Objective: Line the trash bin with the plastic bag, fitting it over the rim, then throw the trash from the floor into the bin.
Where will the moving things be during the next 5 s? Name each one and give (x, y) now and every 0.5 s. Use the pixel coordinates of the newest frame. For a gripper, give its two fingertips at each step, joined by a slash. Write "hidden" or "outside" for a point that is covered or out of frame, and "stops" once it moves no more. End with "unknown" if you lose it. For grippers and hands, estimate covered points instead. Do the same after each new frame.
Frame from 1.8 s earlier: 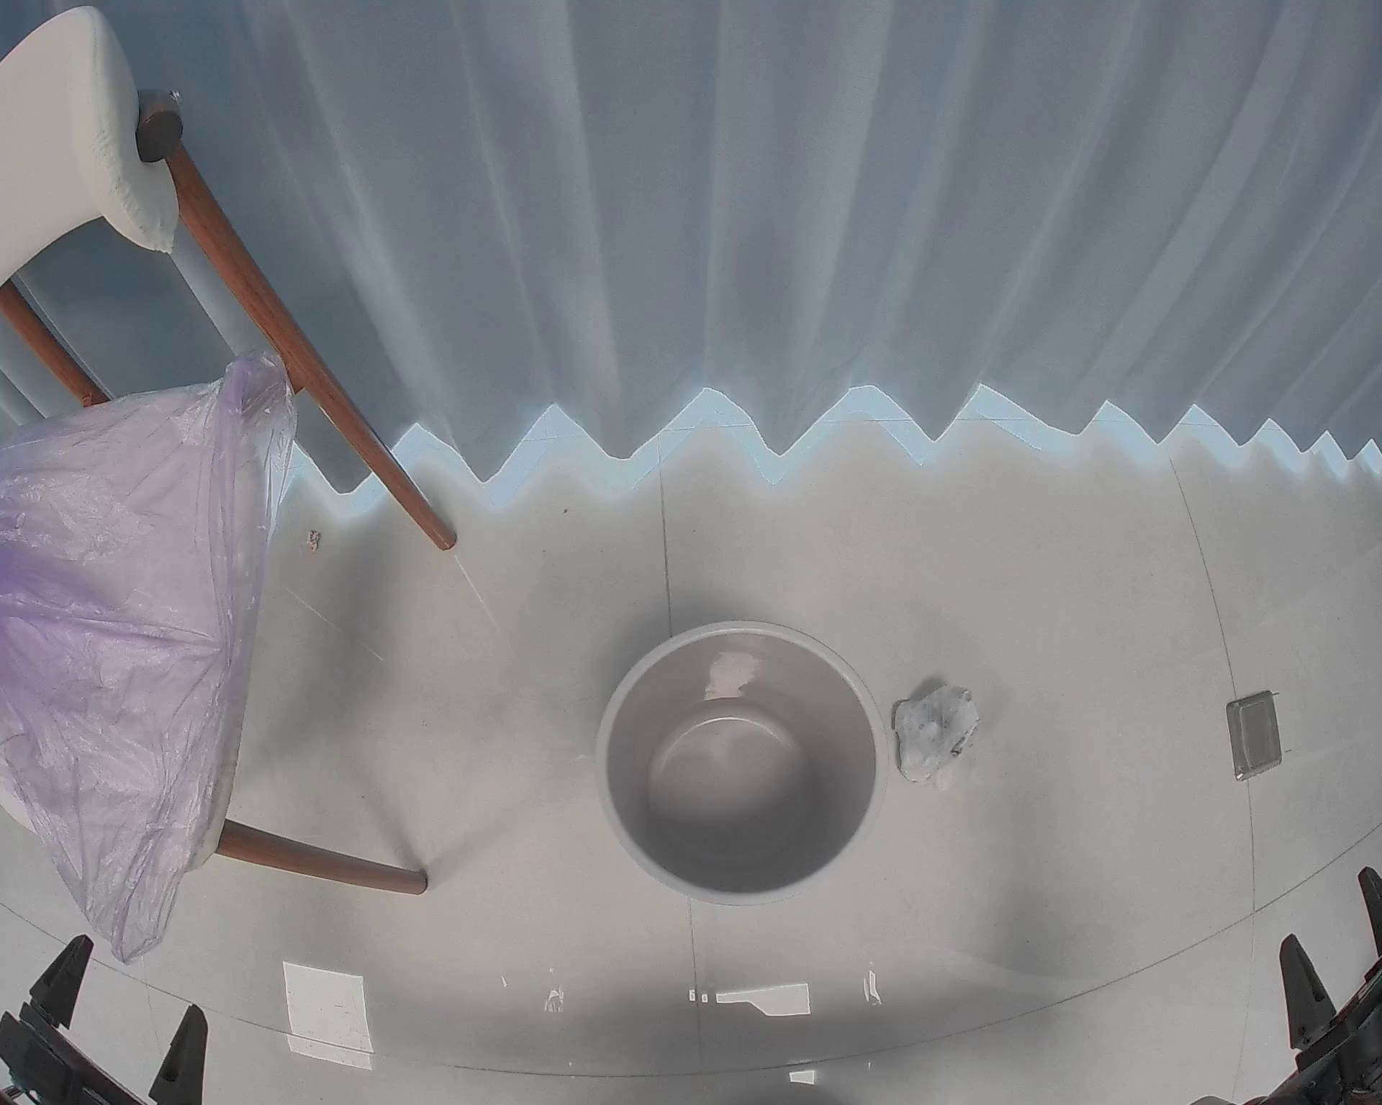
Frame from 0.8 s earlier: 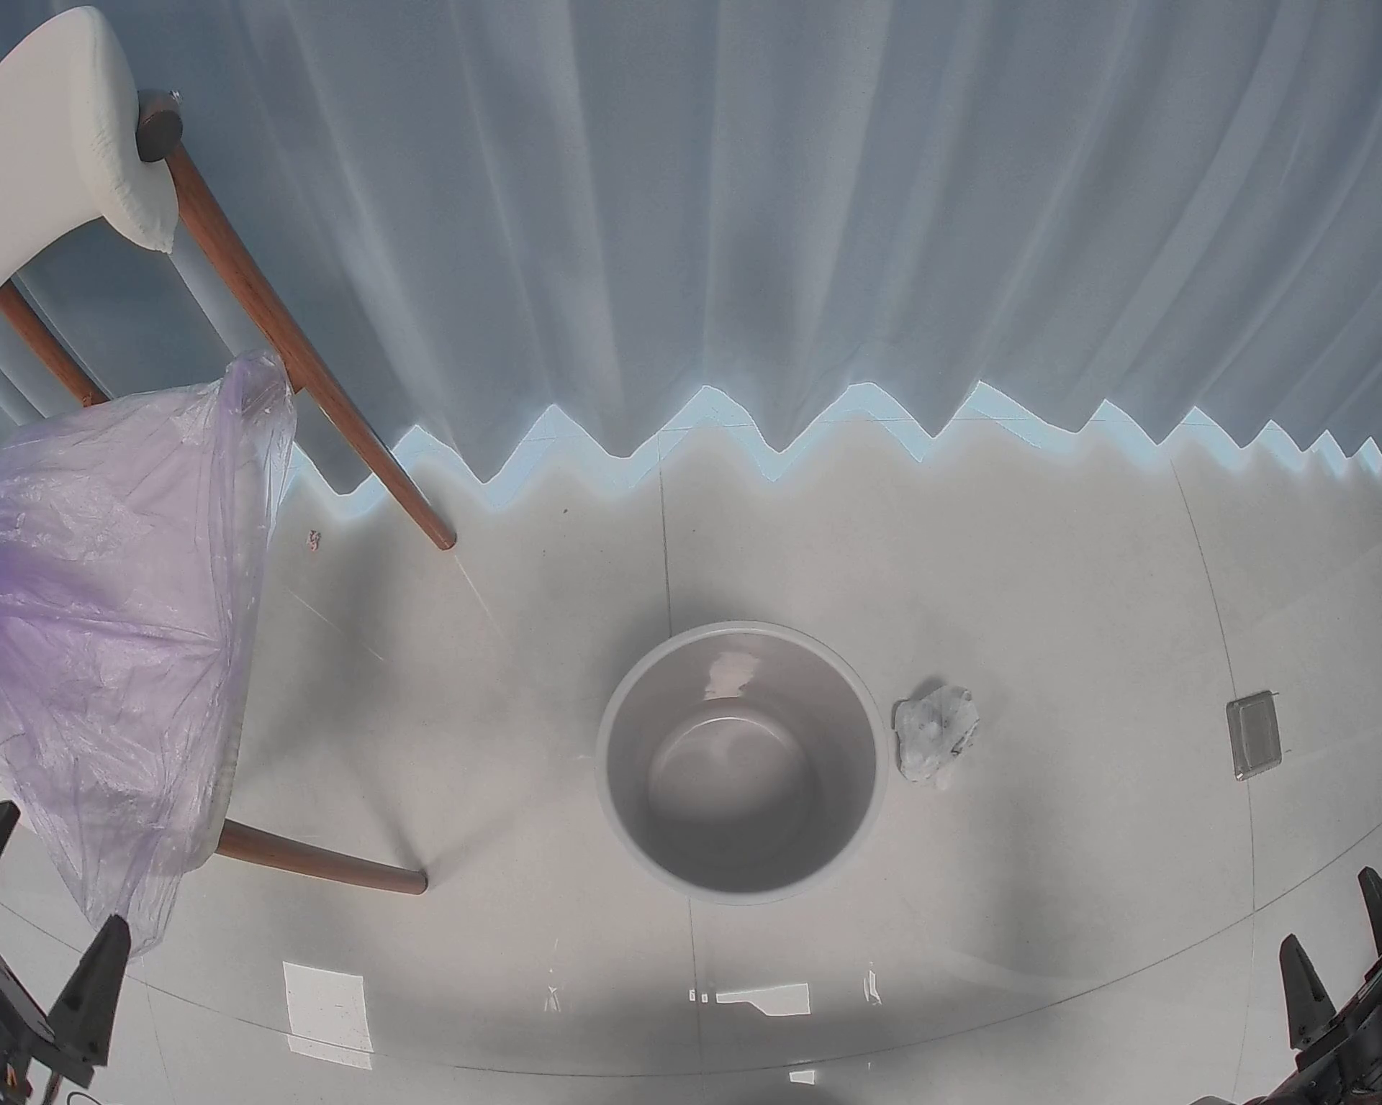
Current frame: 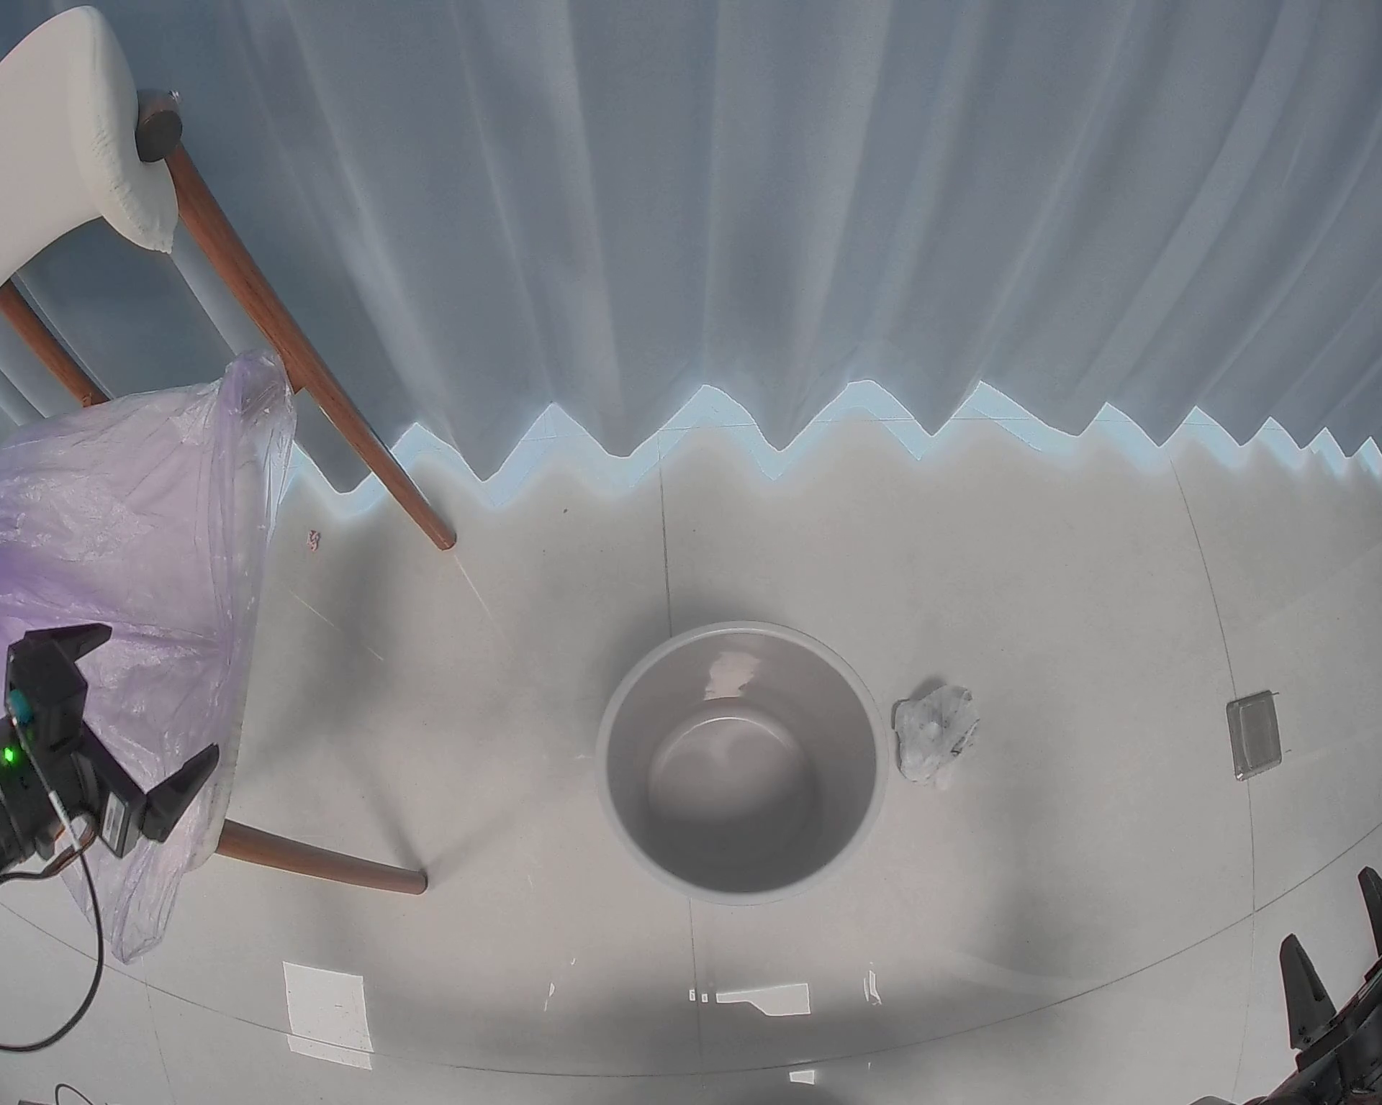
purple plastic bag: (125, 630) (125, 630) (127, 632) (127, 639) (150, 655) (231, 630) (341, 583) (544, 607) (748, 632) (767, 669) (754, 719)
robot's left gripper: (111, 634)/(211, 748) (182, 575)/(281, 671) (197, 586)/(262, 647) (210, 615)/(215, 619) (236, 659)/(242, 662) (320, 582)/(325, 583) (495, 359)/(500, 354) (861, 414)/(872, 411) (864, 546)/(874, 546) (739, 651)/(748, 652) (819, 835)/(829, 841)

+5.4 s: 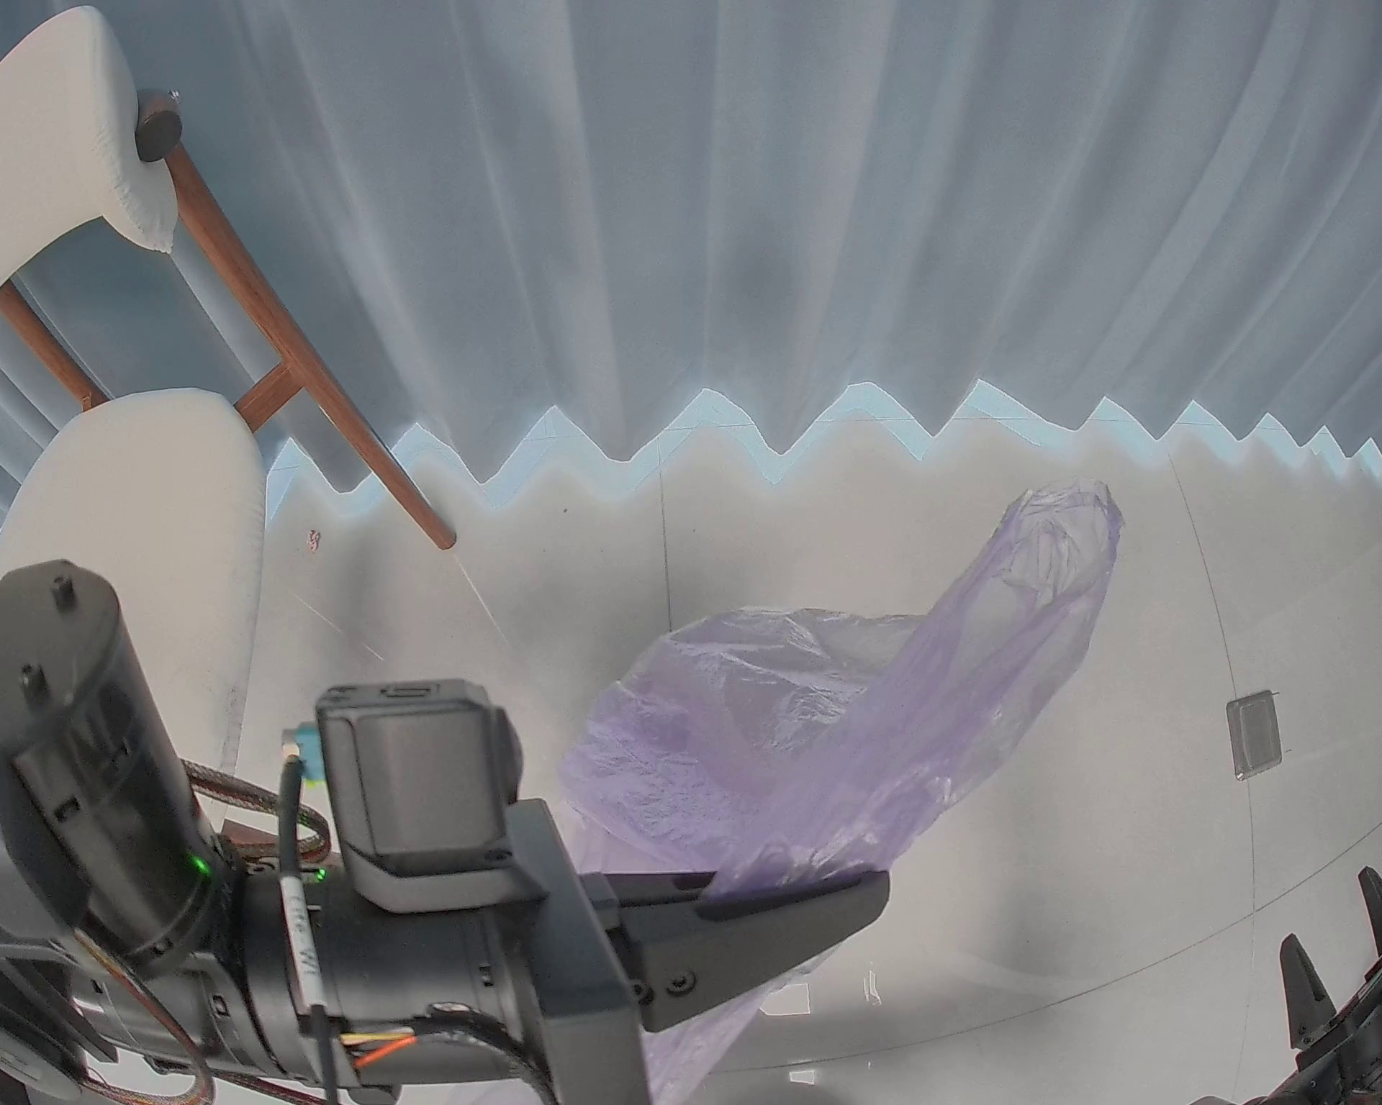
purple plastic bag: (788, 788) (728, 752) (668, 716) (660, 723) (732, 750) (751, 754) (745, 751) (736, 749) (736, 749) (744, 756) (751, 764)
robot's left gripper: (874, 885)/(884, 892) (776, 751)/(784, 754) (646, 585)/(652, 585) (686, 639)/(692, 641) (742, 724)/(748, 727) (739, 732)/(746, 735) (728, 741)/(735, 745) (722, 724)/(728, 727) (727, 724)/(734, 728) (733, 740)/(739, 744) (738, 754)/(744, 758)
robot's right gripper: (1285, 947)/(1357, 882) (1285, 947)/(1356, 882) (1285, 947)/(1356, 882) (1285, 947)/(1356, 882) (1285, 947)/(1357, 882) (1284, 948)/(1356, 882) (1284, 948)/(1356, 882) (1287, 945)/(1358, 881) outside (1342, 698)/(1355, 691) (1146, 731)/(1192, 736)

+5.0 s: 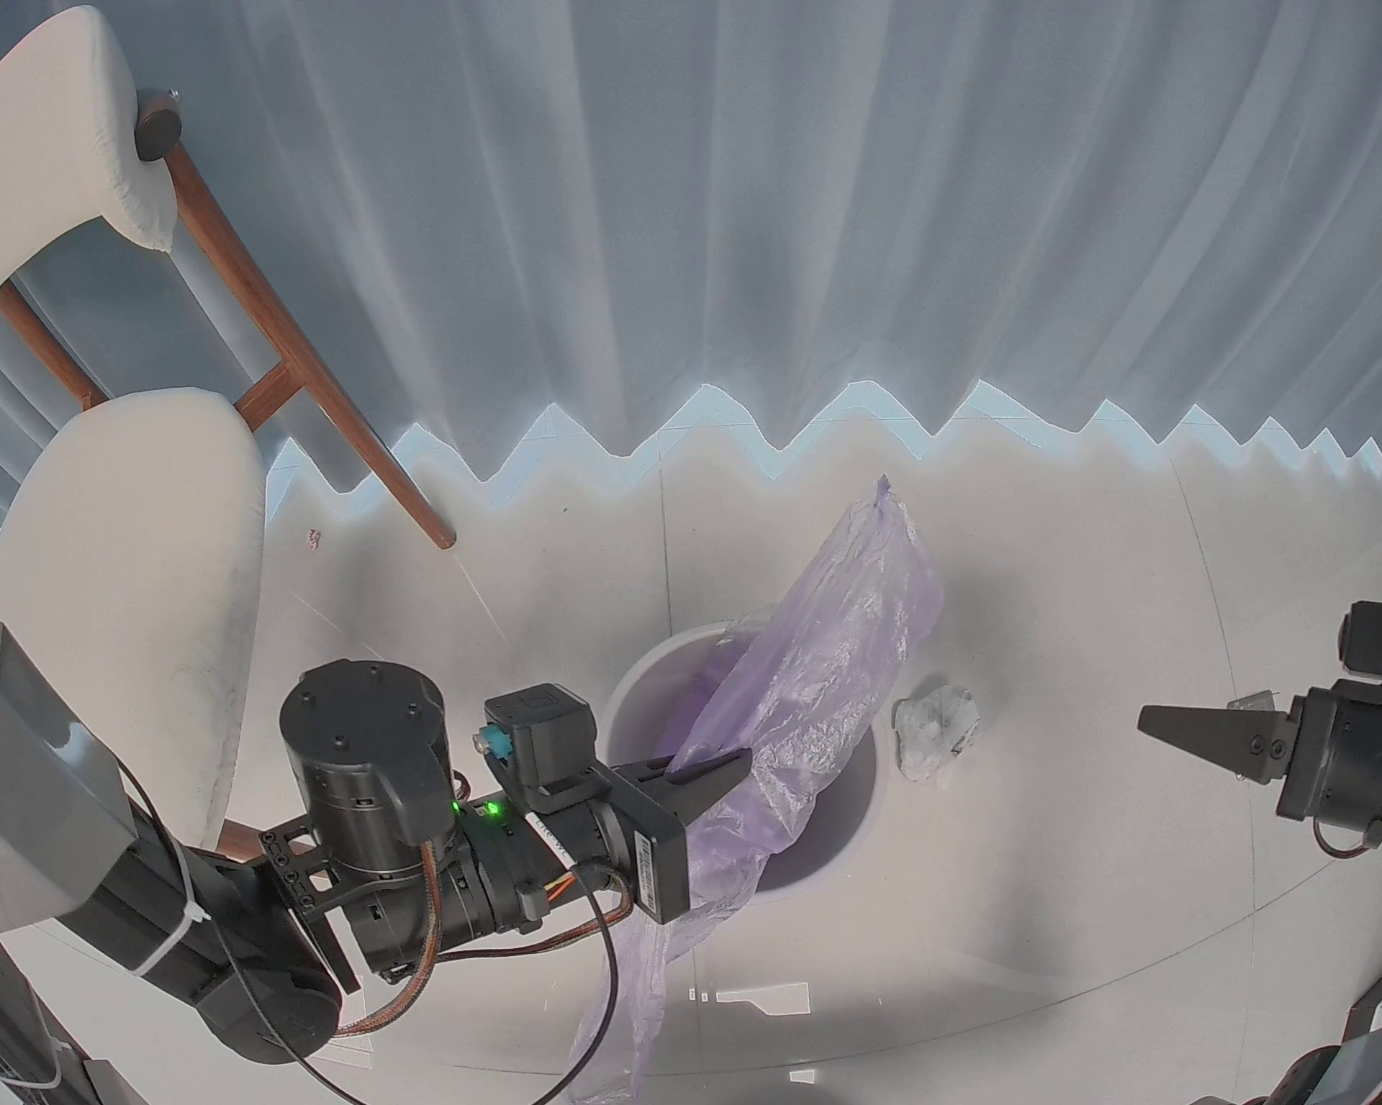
purple plastic bag: (751, 764) (751, 769) (756, 774) (762, 779) (762, 784) (760, 778) (759, 756) (756, 729) (764, 706) (777, 707) (785, 719)
robot's left gripper: (738, 754)/(744, 758) (730, 763)/(737, 767) (753, 752)/(760, 756) (779, 771)/(785, 775) (784, 780)/(790, 784) (792, 767)/(799, 772) (758, 724)/(793, 745) (693, 678)/(817, 727) (641, 716)/(752, 782) (605, 713)/(713, 772) (638, 797)/(739, 862)
robot's right gripper: (1146, 731)/(1192, 736) (1014, 756)/(1083, 787) (867, 736)/(966, 773) (814, 631)/(924, 688) (824, 630)/(905, 674) (875, 661)/(881, 664) (828, 601)/(833, 605) (856, 564)/(860, 569) (878, 513)/(880, 518) (873, 529)/(875, 534) (869, 535)/(871, 540)

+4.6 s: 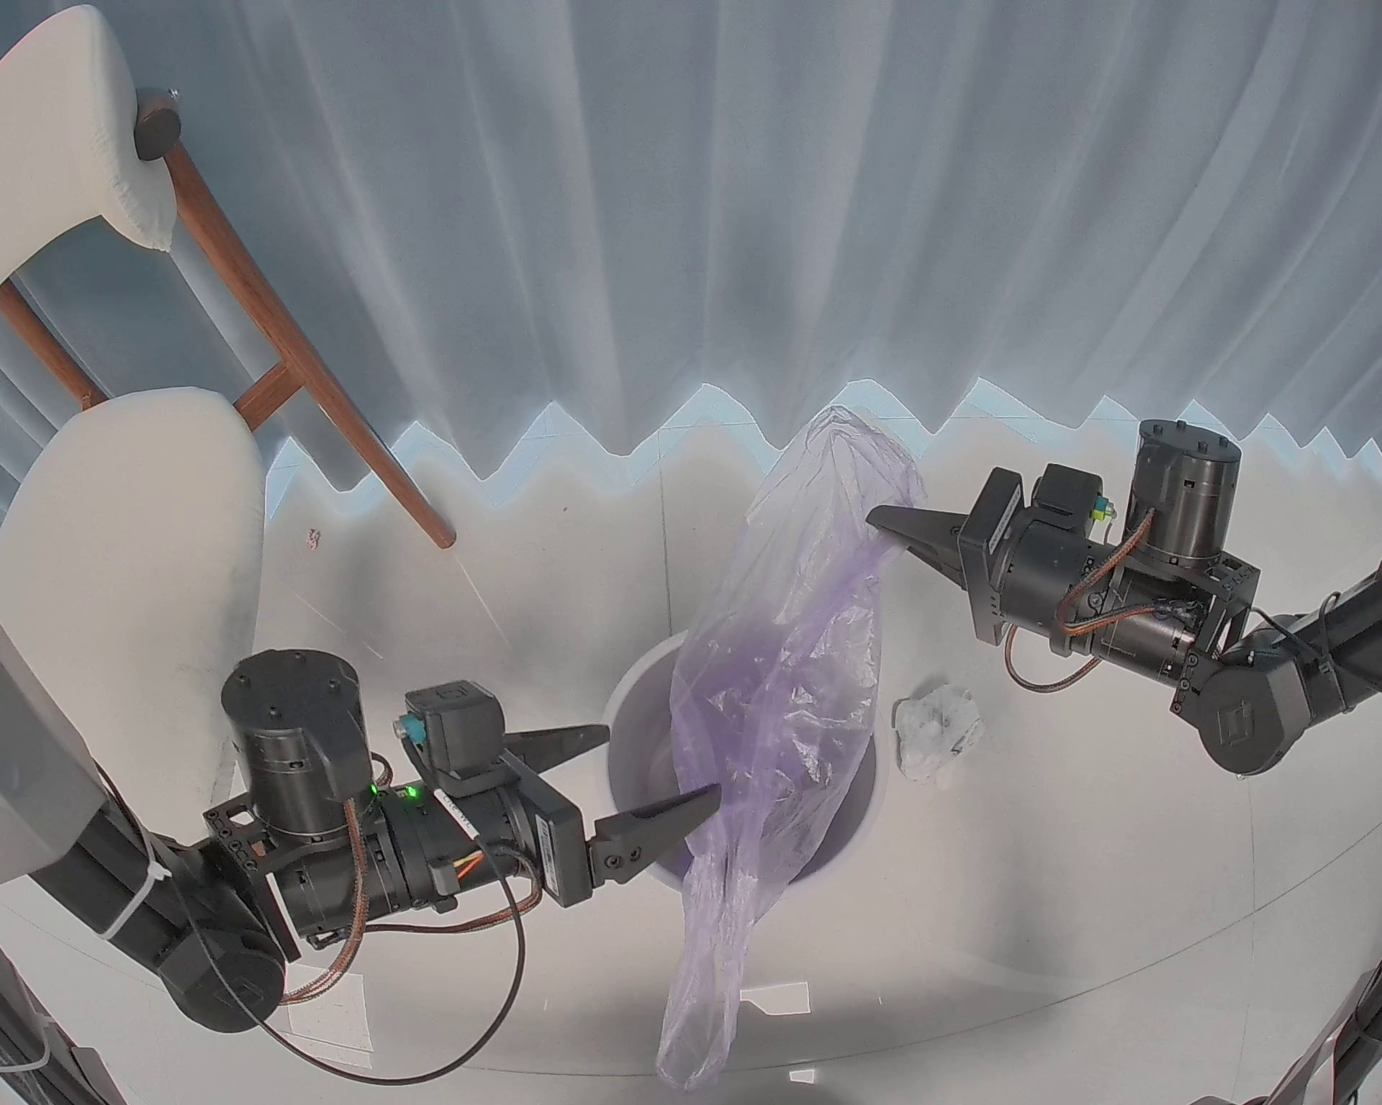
purple plastic bag: (780, 708) (786, 721) (784, 738) (767, 749) (758, 755) (755, 767) (754, 782) (758, 796) (754, 788) (743, 768) (754, 720)
robot's left gripper: (606, 733)/(712, 792) (644, 810)/(745, 876) (614, 771)/(717, 823) (557, 714)/(659, 767) (597, 799)/(693, 869) (645, 837)/(739, 907) (702, 880)/(706, 883) (692, 843)/(697, 846) (671, 781)/(676, 784) (666, 768)/(672, 770) (652, 739)/(657, 740)
robot's right gripper: (873, 529)/(875, 534) (868, 537)/(870, 542) (867, 540)/(869, 545) (867, 540)/(869, 545) (863, 546)/(865, 551) (855, 555)/(858, 560) (838, 578)/(841, 583) (797, 622)/(800, 627) (748, 696)/(751, 700) (747, 691)/(749, 695) (796, 616)/(798, 620)

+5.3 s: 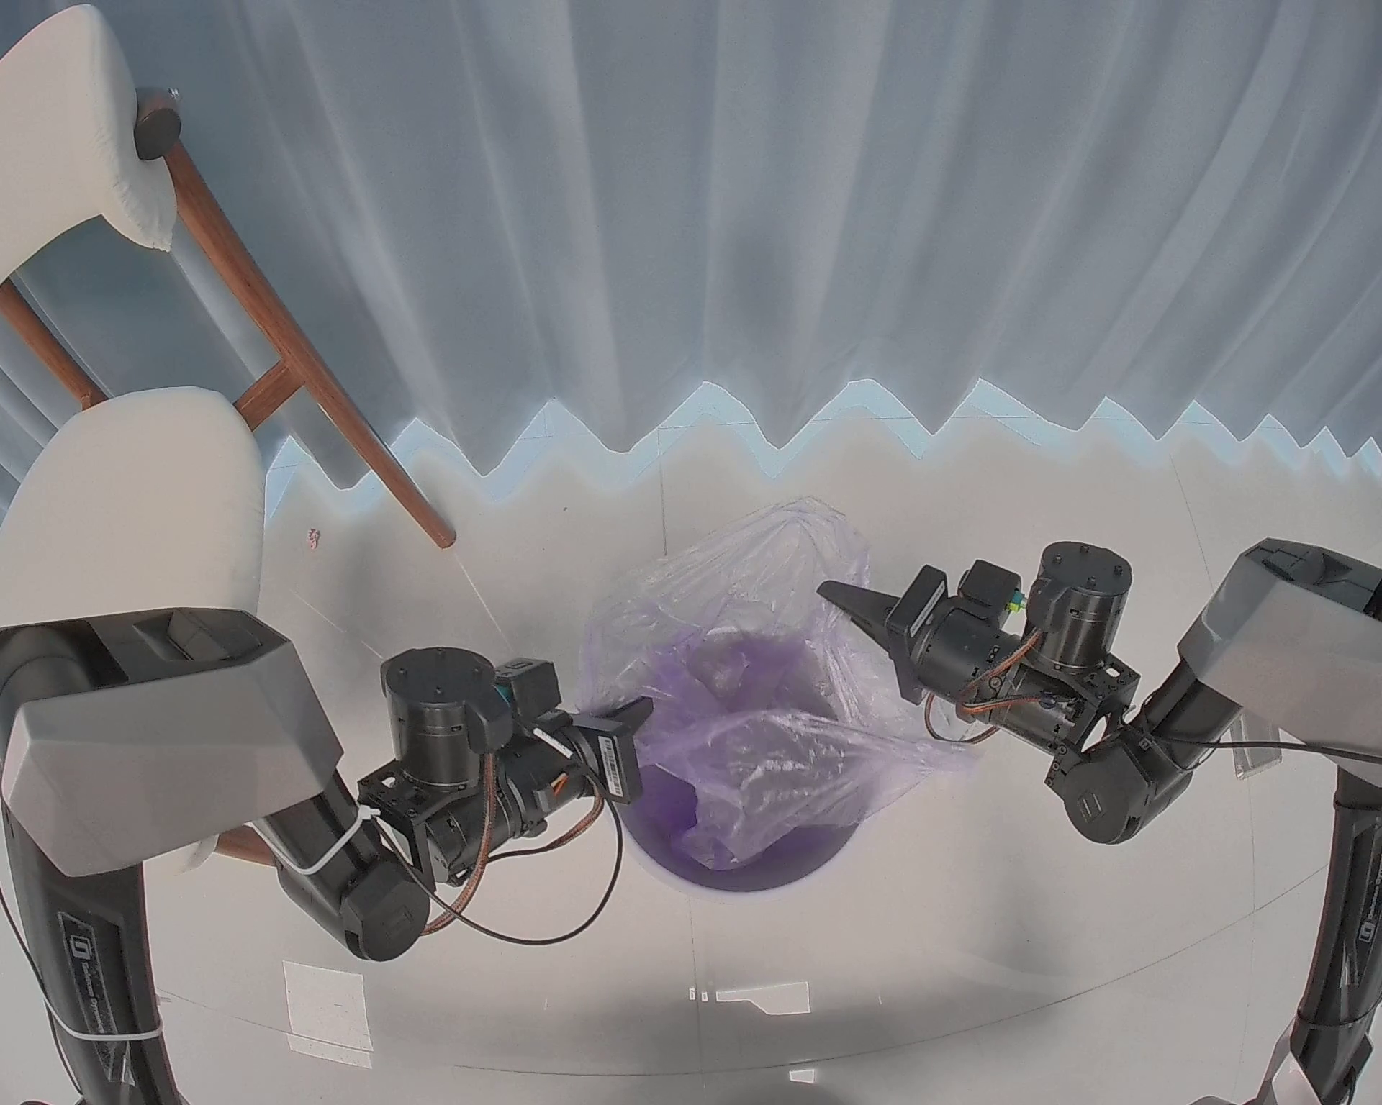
purple plastic bag: (760, 691) (756, 658) (754, 658) (748, 653) (740, 653) (736, 655) (732, 664) (726, 674) (722, 685) (721, 694) (719, 700)
robot's left gripper: (640, 701)/(645, 701) (602, 658)/(607, 658) (597, 651)/(602, 651) (579, 635)/(585, 636) (573, 653)/(578, 654) (566, 647)/(572, 648) (564, 694)/(570, 695) (564, 727)/(570, 729) (556, 756)/(561, 757) (549, 795)/(554, 797) (553, 823)/(559, 825)
robot's right gripper: (824, 598)/(826, 602) (876, 559)/(877, 562) (859, 536)/(879, 603) (885, 599)/(940, 658) (834, 670)/(901, 716) (866, 706)/(870, 709) (926, 612)/(929, 614) (913, 651)/(917, 653) (888, 713)/(892, 714) (883, 744)/(887, 745) (901, 728)/(905, 729)

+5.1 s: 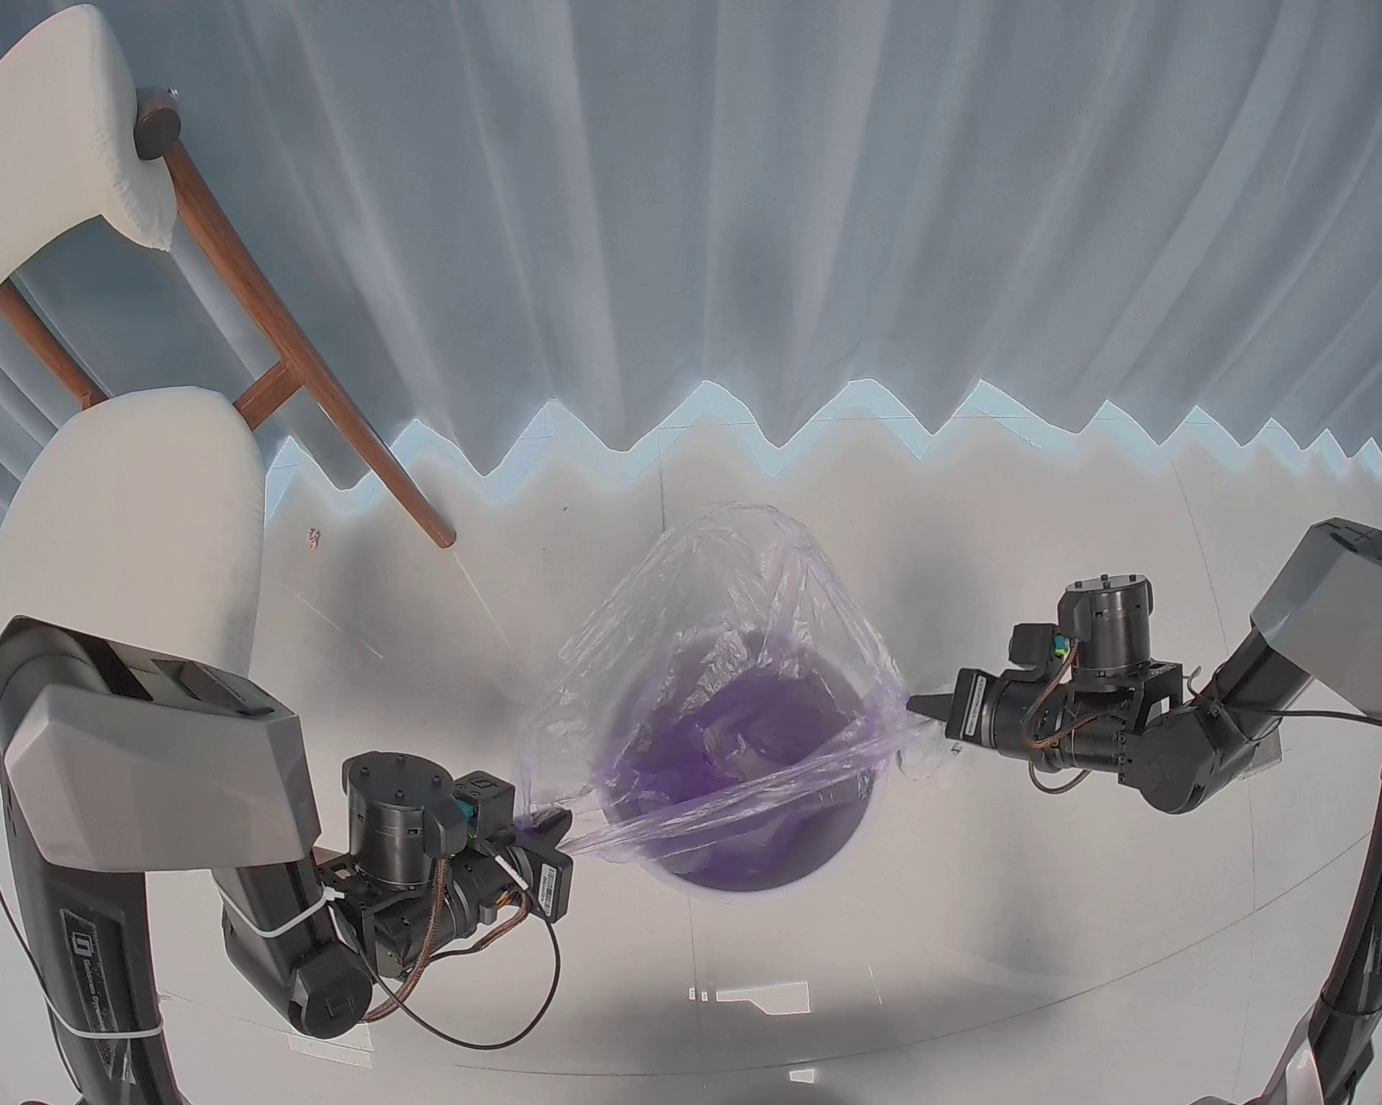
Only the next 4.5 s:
purple plastic bag: (719, 701) (735, 689) (727, 707) (713, 733) (714, 752) (717, 780) (713, 810) (709, 816) (711, 799) (712, 781)
robot's left gripper: (559, 817)/(565, 819) (597, 789)/(603, 792) (583, 808)/(588, 811) (551, 844)/(556, 847) (545, 862)/(550, 865) (542, 899)/(547, 902) (531, 910)/(536, 913) (523, 902)/(528, 905) (536, 850)/(541, 852) (520, 823)/(546, 835)
robot's right gripper: (911, 711)/(914, 712) (930, 669)/(934, 670) (918, 712)/(922, 713) (885, 770)/(889, 771) (890, 795)/(894, 796) (881, 866)/(885, 867) (883, 916)/(888, 915) (895, 910)/(899, 910) (894, 827)/(899, 827) (888, 805)/(926, 801)

